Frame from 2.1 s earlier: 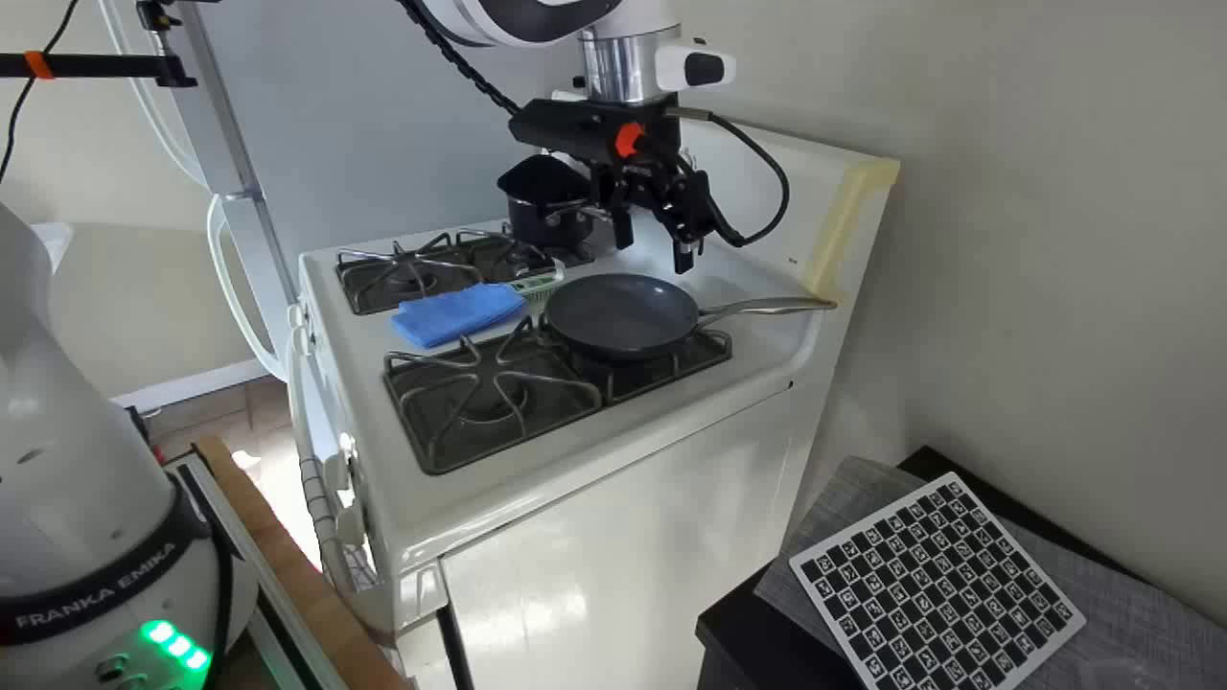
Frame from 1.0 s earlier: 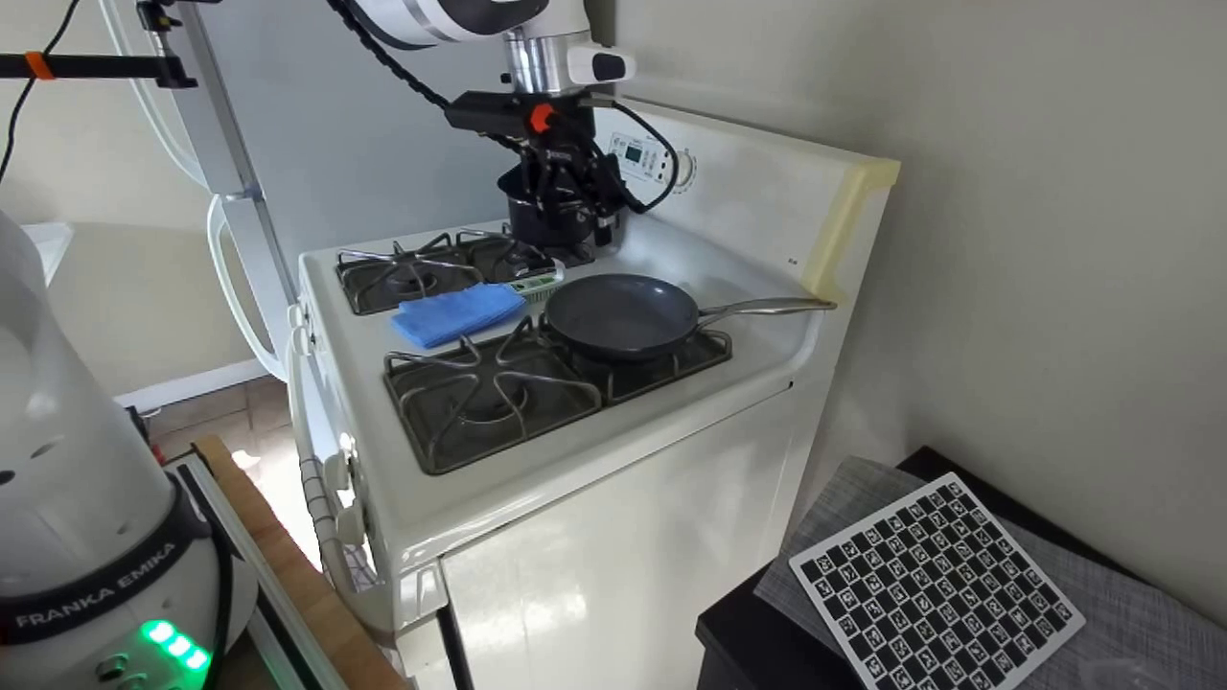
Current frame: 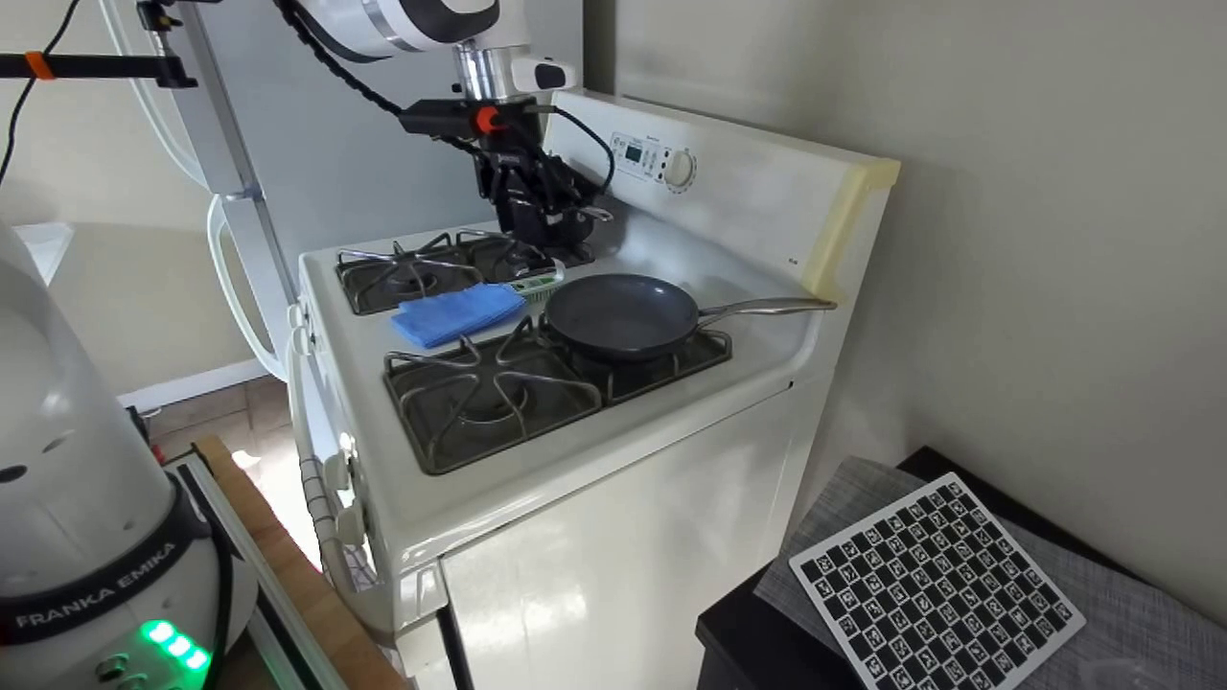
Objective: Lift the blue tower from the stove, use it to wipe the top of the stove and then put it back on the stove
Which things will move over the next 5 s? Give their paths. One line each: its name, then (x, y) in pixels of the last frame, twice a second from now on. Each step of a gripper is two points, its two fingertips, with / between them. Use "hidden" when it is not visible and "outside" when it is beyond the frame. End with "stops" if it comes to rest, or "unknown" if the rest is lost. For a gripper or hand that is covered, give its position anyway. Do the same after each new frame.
blue towel: (458, 314) (458, 314) (458, 314) (458, 314) (458, 313) (459, 309) (460, 305) (468, 279) (482, 239) (510, 193) (595, 123)
gripper: (553, 241)/(511, 232) (492, 253)/(453, 245) (483, 284)/(445, 273) (492, 300)/(453, 288) (493, 314)/(454, 302) (495, 319)/(458, 306) (492, 315)/(476, 309) (487, 307)/(487, 307) (495, 275)/(495, 275) (530, 187)/(530, 187) (630, 111)/(630, 111)

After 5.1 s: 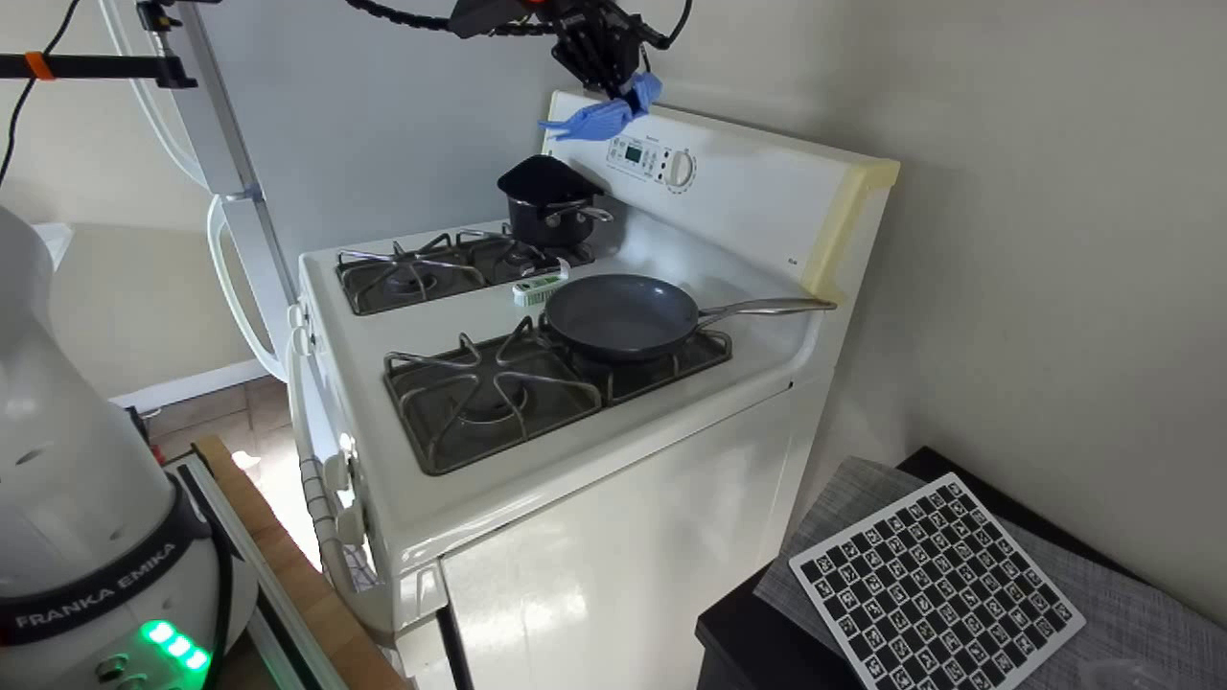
blue towel: (606, 113) (644, 92) (705, 72) (769, 75) (788, 96) (788, 121) (784, 123) (782, 125) (779, 127) (774, 136) (774, 136)
gripper: (631, 111)/(631, 111) (639, 108)/(639, 108) (736, 60)/(736, 60) (800, 71)/(800, 71) (817, 84)/(817, 84) (815, 114)/(815, 114) (809, 120)/(809, 120) (807, 124)/(807, 124) (807, 123)/(801, 121) (820, 117)/(790, 112) (822, 113)/(784, 108)

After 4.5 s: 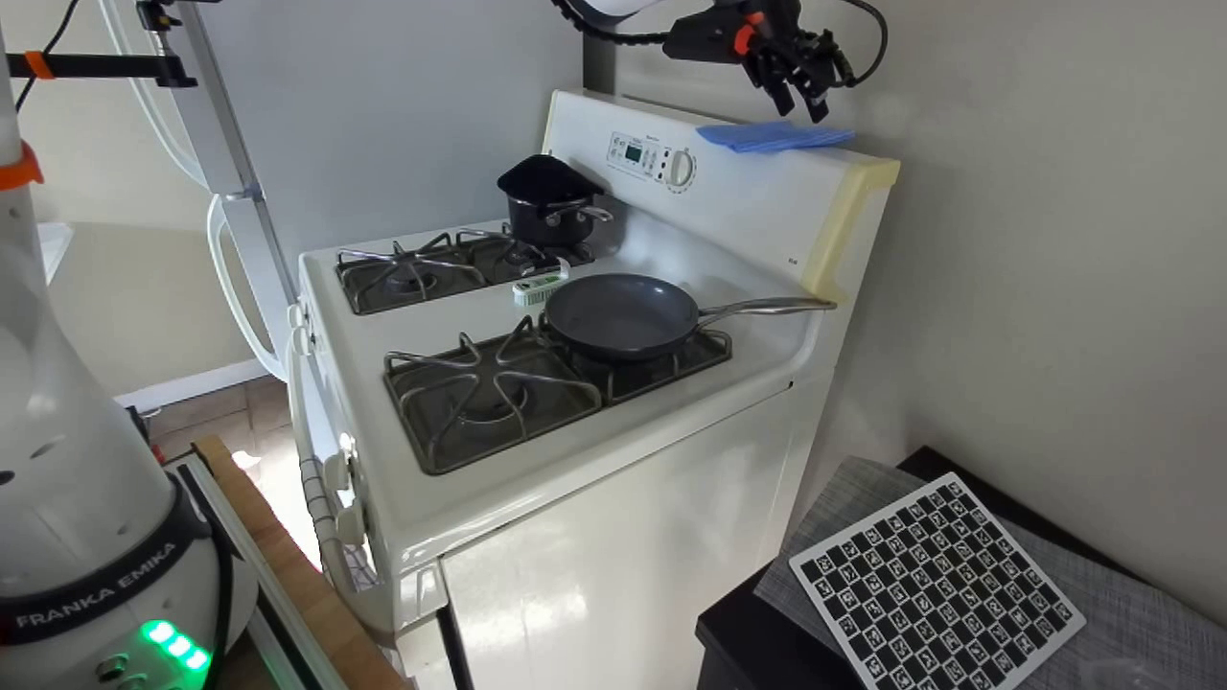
blue towel: (774, 136) (774, 136) (774, 136) (776, 137) (781, 136) (792, 129) (806, 132) (839, 140) (827, 140) (814, 139) (779, 131)
gripper: (820, 117)/(790, 112) (821, 112)/(782, 107) (800, 119)/(756, 113) (793, 134)/(749, 127) (789, 136)/(759, 131) (780, 135)/(778, 135) (793, 138)/(793, 138) (829, 147)/(829, 147) (839, 153)/(839, 153) (800, 144)/(800, 144) (755, 134)/(755, 134)

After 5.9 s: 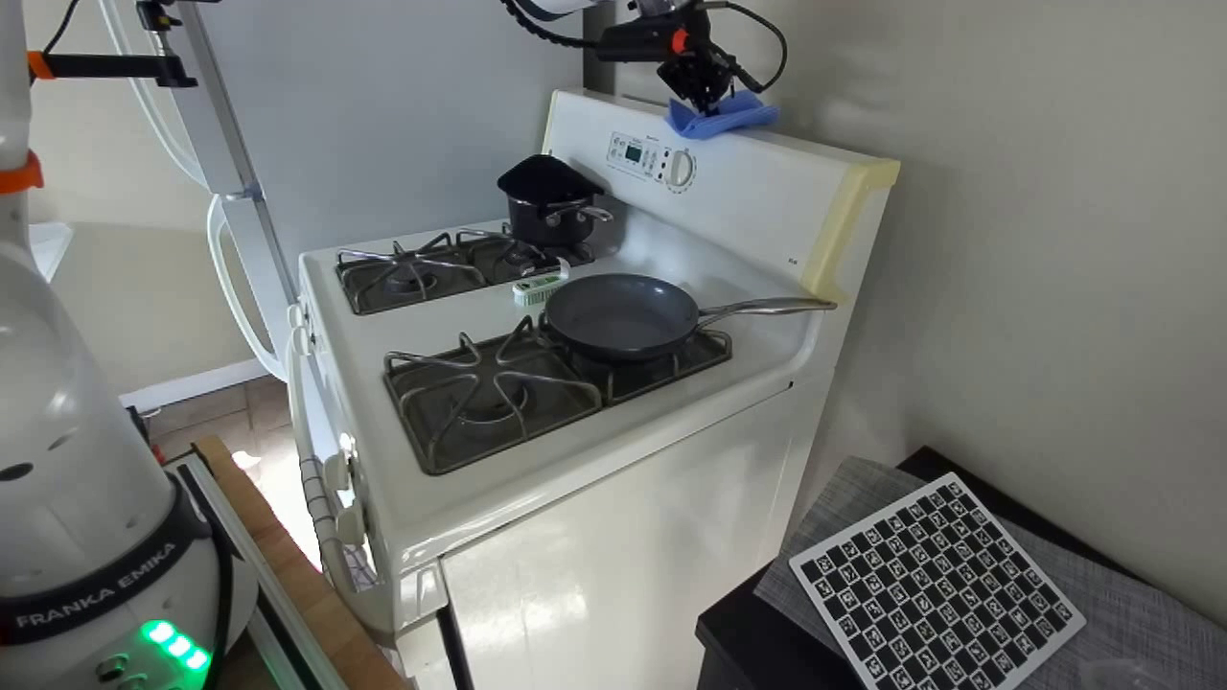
blue towel: (719, 117) (731, 120) (773, 130) (807, 145) (799, 142) (763, 132) (723, 122) (690, 114) (678, 110) (636, 97) (592, 111)
gripper: (713, 122)/(713, 122) (723, 123)/(723, 123) (764, 135)/(764, 135) (800, 152)/(800, 152) (795, 153)/(795, 153) (748, 138)/(748, 138) (715, 127)/(715, 127) (685, 118)/(685, 118) (676, 115)/(676, 115) (629, 96)/(629, 96) (581, 112)/(581, 112)

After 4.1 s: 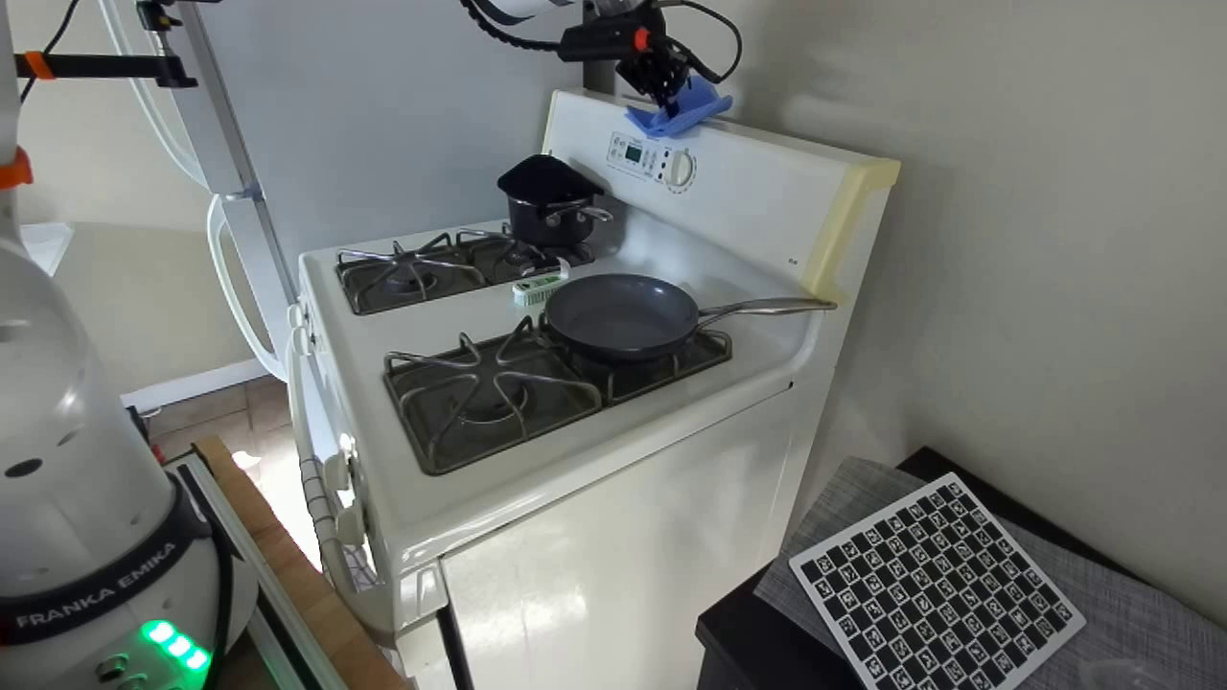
blue towel: (677, 109) (629, 95) (586, 116) (574, 126) (510, 141) (460, 182) (438, 224) (442, 258) (445, 291) (447, 304) (449, 316)
gripper: (672, 114)/(672, 114) (623, 94)/(623, 94) (575, 118)/(575, 118) (567, 128)/(567, 128) (510, 139)/(510, 139) (440, 173)/(440, 173) (423, 232)/(423, 232) (426, 275)/(426, 275) (441, 295)/(441, 295) (446, 310)/(438, 306) (459, 303)/(428, 289)

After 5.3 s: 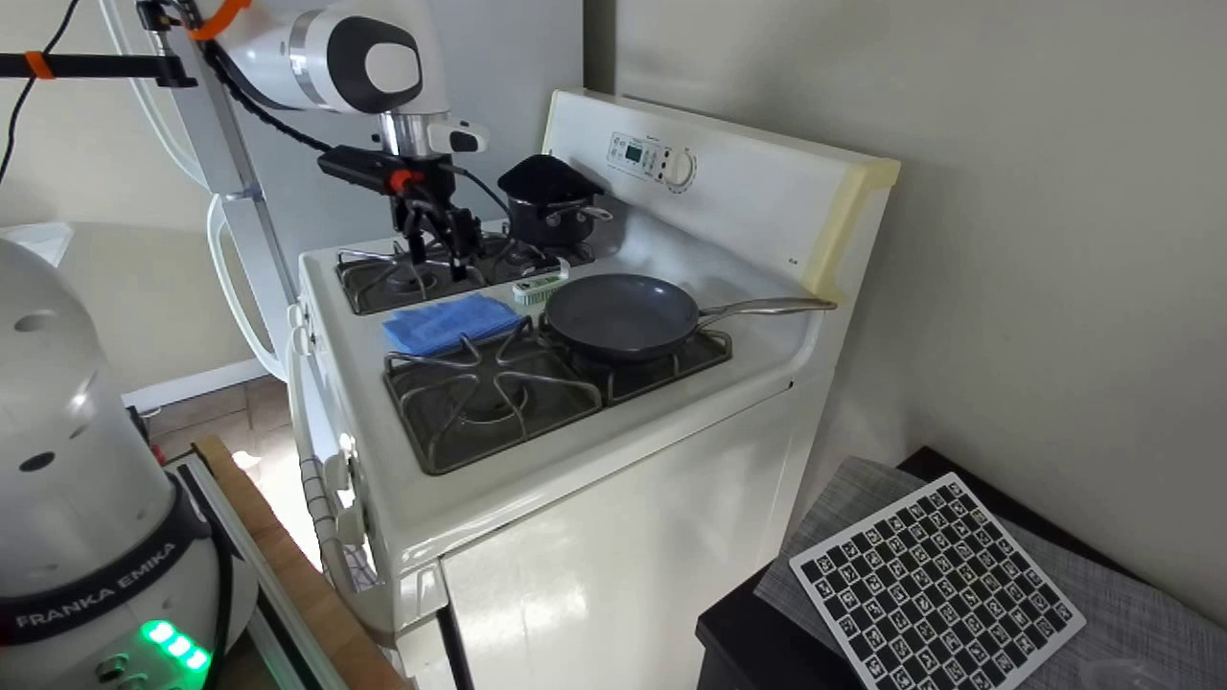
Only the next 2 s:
gripper: (460, 279)/(422, 264) (452, 225)/(413, 215) (447, 192)/(408, 185) (443, 182)/(405, 176) (443, 182)/(405, 176)

